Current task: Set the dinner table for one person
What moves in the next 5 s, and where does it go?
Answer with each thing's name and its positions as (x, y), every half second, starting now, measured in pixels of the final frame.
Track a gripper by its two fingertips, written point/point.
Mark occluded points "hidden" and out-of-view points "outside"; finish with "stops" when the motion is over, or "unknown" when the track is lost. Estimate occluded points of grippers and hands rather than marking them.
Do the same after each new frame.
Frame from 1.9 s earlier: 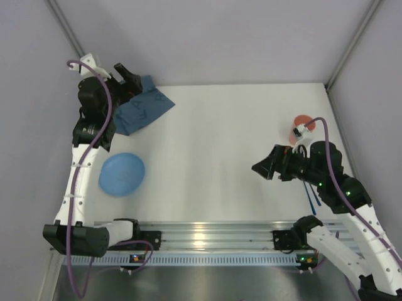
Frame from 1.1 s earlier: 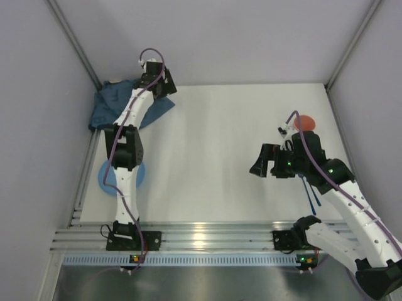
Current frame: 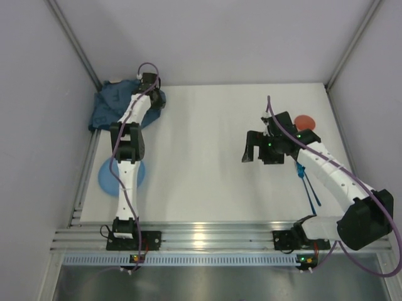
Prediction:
blue lettered placemat: (125, 105) (173, 130) (200, 143) (200, 143) (200, 143) (200, 144) (205, 145) (212, 149) (214, 156) stops
robot's left gripper: (161, 108)/(161, 108) (219, 134)/(219, 134) (220, 138)/(241, 135) (149, 128)/(167, 120) (153, 129)/(169, 122) (166, 129)/(166, 129) (165, 134)/(165, 134) (155, 147)/(155, 147) (152, 153)/(152, 152) (145, 147)/(162, 139) (148, 147)/(164, 140)
robot's right gripper: (244, 160)/(264, 162) (263, 144)/(287, 146) (269, 153)/(294, 155) (232, 122)/(250, 126) (231, 120)/(246, 127) (216, 124)/(223, 128) (237, 131)/(237, 131) (263, 134)/(263, 134) (259, 143)/(276, 147) (265, 100)/(285, 105) (287, 114)/(306, 121)

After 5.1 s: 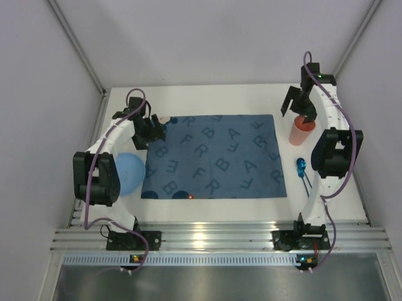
light blue plate: (122, 174) (122, 174) (122, 174) (122, 174) (122, 174) (121, 174) (114, 175) (149, 162) (201, 160) (204, 161) (205, 161)
orange cup: (302, 130) (288, 127) (271, 124) (257, 122) stops
robot's left gripper: (149, 148)/(164, 140) (152, 150)/(166, 144) (150, 147)/(164, 140) (140, 152)/(154, 145) (129, 165)/(143, 159) (134, 170)/(145, 166) (135, 170)/(135, 170) (174, 143)/(174, 143) (225, 163)/(225, 163) (212, 164)/(233, 166) (190, 172)/(211, 172)
robot's right gripper: (284, 117)/(302, 123) (287, 122)/(287, 122) (255, 117)/(256, 117) (243, 127)/(252, 127) (234, 114)/(255, 115) (250, 113)/(274, 113) (252, 121)/(277, 120) (269, 130)/(296, 132) (287, 149)/(315, 153) (294, 155)/(321, 162) (298, 172)/(319, 185)

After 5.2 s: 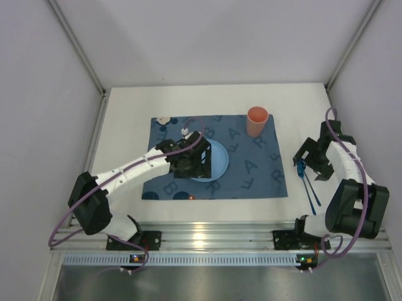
blue metallic fork: (307, 189) (307, 189) (303, 187) (283, 157) (256, 123) (241, 118) (217, 123) (178, 142) (167, 156) (169, 159) (169, 159)
blue metallic spoon: (308, 181) (308, 181) (315, 181) (319, 181) stops
robot's left gripper: (187, 177)/(208, 177) (184, 172)/(204, 170) (184, 173)/(204, 171) (184, 170)/(204, 168) (199, 152)/(217, 152) (225, 147)/(235, 149) (225, 152)/(225, 152) (174, 172)/(174, 172) (170, 170)/(173, 166) (167, 167)/(174, 157) (161, 166)/(169, 158)
robot's right gripper: (297, 166)/(316, 179) (295, 179)/(309, 187) (304, 181)/(304, 181) (296, 149)/(296, 149) (257, 110)/(258, 110) (241, 113)/(242, 113) (224, 116)/(235, 123) (214, 118)/(232, 127) (219, 120)/(237, 129) (236, 119)/(253, 129) (300, 131)/(321, 144)

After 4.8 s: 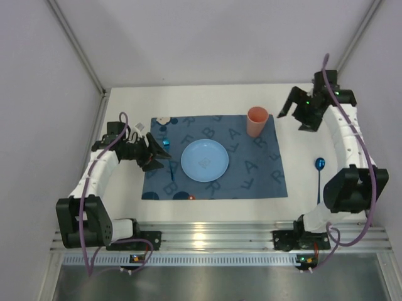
blue metallic spoon: (319, 181) (319, 181) (319, 181) (316, 177) (280, 150) (250, 165) (243, 161) (242, 158) stops
robot's left gripper: (164, 165)/(171, 157) (159, 168)/(167, 162) (159, 174)/(166, 168) (160, 172)/(166, 167) (160, 171)/(167, 165) (156, 172)/(164, 166) (153, 175)/(162, 169) (152, 171)/(160, 165) (148, 155)/(159, 147) (128, 145)/(147, 141) (130, 151)/(148, 147)
robot's right gripper: (280, 117)/(300, 128) (313, 164)/(332, 180) (312, 172)/(326, 183) (320, 176)/(321, 176) (287, 140)/(287, 140) (250, 157)/(250, 157) (237, 151)/(246, 151) (226, 143)/(242, 142) (255, 137)/(279, 132) (261, 154)/(285, 152) (272, 161)/(294, 160)

